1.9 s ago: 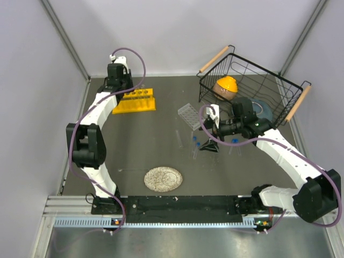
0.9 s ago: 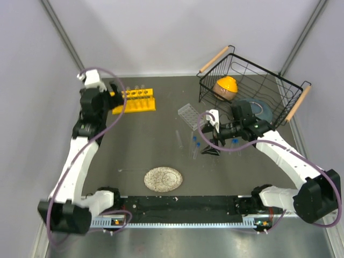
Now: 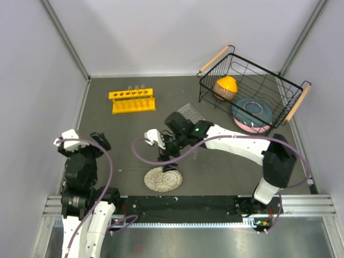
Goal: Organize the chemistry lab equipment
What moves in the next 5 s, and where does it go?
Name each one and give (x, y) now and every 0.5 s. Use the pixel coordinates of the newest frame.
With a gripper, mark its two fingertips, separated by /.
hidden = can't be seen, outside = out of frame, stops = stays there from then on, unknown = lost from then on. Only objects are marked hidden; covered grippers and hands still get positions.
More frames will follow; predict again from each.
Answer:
clear glass test tube: (132, 170) (132, 170) (132, 170) (132, 170) (132, 165) (137, 155) (143, 144) (150, 139) (157, 140) (161, 141) (160, 141)
robot's left gripper: (81, 140)/(101, 132) (68, 149)/(86, 137) (66, 151)/(84, 138) (66, 151)/(84, 138) (66, 152)/(84, 138) (69, 149)/(87, 137) (80, 146)/(98, 137) (122, 139)/(134, 132) (144, 137)/(149, 129) (147, 136)/(149, 132) (147, 136)/(147, 135)
robot's right gripper: (163, 170)/(160, 152) (139, 171)/(141, 154) (138, 170)/(140, 161) (141, 171)/(142, 166) (142, 167)/(142, 166) (146, 160)/(147, 158) (152, 149)/(152, 148) (162, 137)/(163, 136) (165, 142)/(165, 140) stops

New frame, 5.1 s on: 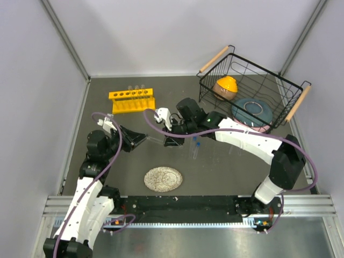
clear glass test tube: (160, 141) (144, 132) (125, 111) hidden hidden hidden hidden hidden (125, 97) stops
robot's left gripper: (146, 136)/(147, 135) (134, 126)/(136, 126) (116, 101)/(119, 101) (116, 86)/(118, 85) (120, 86)/(122, 86) (120, 88)/(123, 87) (120, 87)/(122, 86) (121, 88)/(124, 88) (123, 91)/(125, 91) (119, 93)/(126, 92) (106, 87)/(119, 83)
robot's right gripper: (164, 144)/(165, 142) (171, 145)/(174, 126) (197, 137)/(202, 120) (202, 142)/(206, 125) stops

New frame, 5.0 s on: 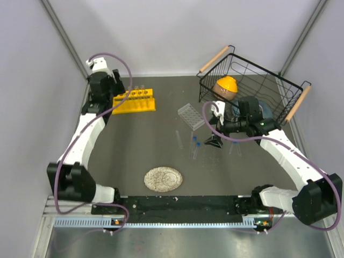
clear glass test tube: (179, 139) (179, 139) (179, 139) (179, 139) (179, 139) (177, 139) (171, 140) (168, 147) (166, 150) (165, 150) (160, 148)
robot's left gripper: (104, 87)/(119, 83) (100, 113)/(119, 108) (108, 127)/(126, 124) (108, 128)/(126, 125) (108, 128)/(126, 125) (108, 129)/(126, 126) (135, 140)/(145, 134) (152, 143)/(153, 135) (160, 146)/(161, 142) (163, 145)/(164, 144) (155, 142)/(157, 141)
robot's right gripper: (204, 142)/(208, 124) (203, 140)/(208, 125) (185, 147)/(192, 134) (175, 145)/(185, 134) (178, 144)/(182, 141) (178, 144)/(180, 142) (173, 142)/(174, 140) (171, 152)/(172, 150) (169, 155)/(170, 153) (171, 155)/(171, 153) (171, 161)/(173, 148)

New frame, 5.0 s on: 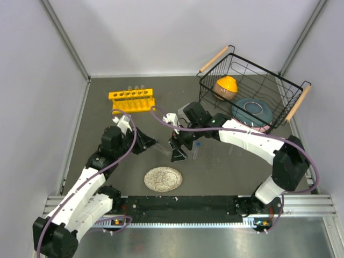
clear glass test tube: (160, 148) hidden hidden hidden hidden (118, 94) (119, 96) (120, 99) stops
robot's left gripper: (156, 142)/(157, 141) (126, 120)/(129, 119) (108, 98)/(111, 96) (108, 89)/(111, 88) (111, 89)/(114, 88) (113, 91)/(116, 89) (116, 95)/(118, 94) (113, 98)/(122, 95) (97, 90)/(110, 84) (111, 106)/(124, 102) (150, 138)/(161, 139)
robot's right gripper: (171, 161)/(173, 148) (190, 144)/(193, 127) (201, 146)/(204, 131) (202, 145)/(204, 129) (202, 146)/(204, 130) (202, 146)/(204, 130) (202, 146)/(204, 130) (202, 146)/(205, 130) (208, 142)/(212, 126) (214, 135)/(221, 118) (209, 137)/(217, 127)

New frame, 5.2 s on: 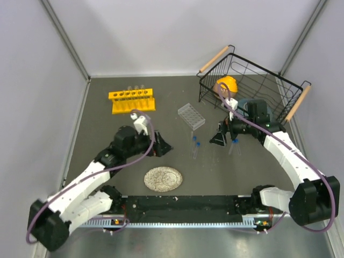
clear glass test tube: (191, 144) hidden hidden hidden hidden (194, 139) (202, 133) (212, 131) (211, 135) (207, 141) (205, 146)
robot's left gripper: (160, 146)/(173, 147) (180, 147)/(194, 150) (186, 153)/(192, 154) (188, 153)/(192, 154) (184, 152)/(186, 152) (185, 149)/(187, 149) (202, 143)/(204, 143) (211, 145)/(213, 145) (209, 144)/(215, 145) (191, 127)/(205, 129) (200, 130)/(208, 131)
robot's right gripper: (209, 140)/(218, 130) (213, 142)/(223, 131) (216, 140)/(226, 128) (216, 140)/(226, 128) (216, 140)/(226, 129) (212, 143)/(219, 134) (208, 136)/(214, 134) (209, 133)/(211, 133) (208, 135)/(208, 135) (204, 142)/(204, 142) (202, 147)/(203, 146)

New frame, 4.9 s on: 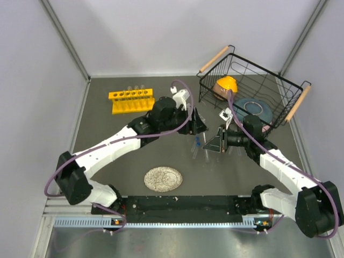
clear glass test tube: (205, 146) (205, 147) (205, 147) (204, 148) (196, 150) (158, 134) (125, 118) (114, 112) hidden hidden hidden
robot's left gripper: (197, 128)/(208, 128) (201, 134)/(208, 135) (203, 138)/(207, 138) (205, 139)/(207, 139) (198, 140)/(200, 141) (154, 122)/(156, 122) (118, 110)/(120, 109) (100, 95)/(102, 94) (101, 88)/(103, 88) (104, 87)/(106, 86) (106, 89)/(108, 88)
robot's right gripper: (202, 146)/(203, 146) (202, 148)/(202, 147) (202, 148)/(202, 148) (201, 149)/(202, 148) (202, 160)/(202, 147) (207, 157)/(209, 141) (209, 155)/(213, 139) stops

